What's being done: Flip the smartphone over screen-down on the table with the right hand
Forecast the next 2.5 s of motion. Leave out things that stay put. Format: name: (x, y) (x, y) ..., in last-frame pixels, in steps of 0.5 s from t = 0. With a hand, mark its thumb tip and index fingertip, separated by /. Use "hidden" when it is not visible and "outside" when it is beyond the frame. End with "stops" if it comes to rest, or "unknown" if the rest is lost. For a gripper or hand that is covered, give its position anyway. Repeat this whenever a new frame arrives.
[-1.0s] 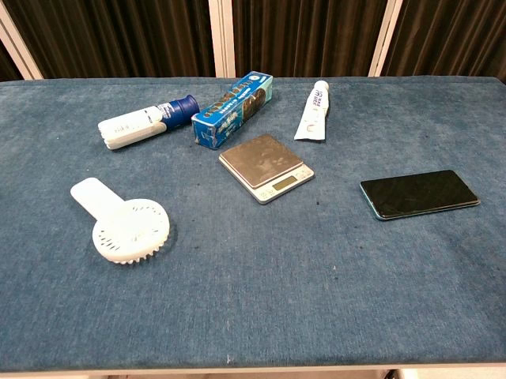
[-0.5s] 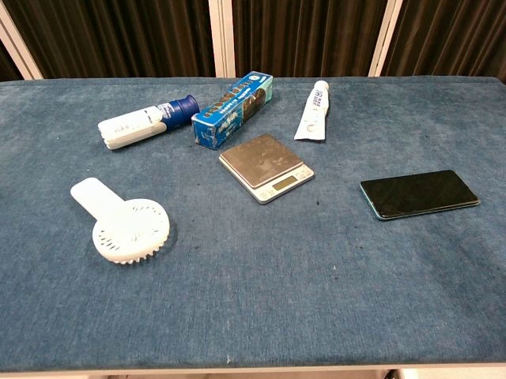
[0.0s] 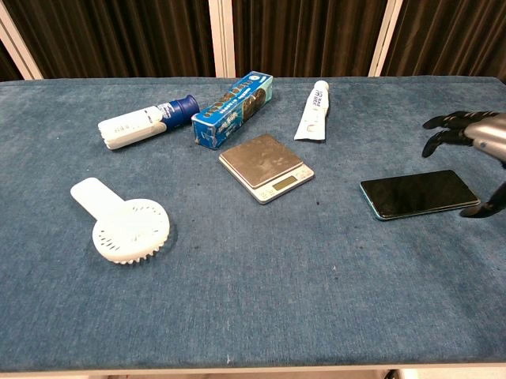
teal smartphone with black screen: (418, 193) (418, 193) (417, 191) (411, 175) (406, 163) (393, 166)
right robot hand: (462, 214)/(425, 155) (444, 220)/(413, 174) (432, 209)/(406, 174) (432, 175)/(405, 168) (426, 143)/(402, 136) (436, 107)/(406, 103)

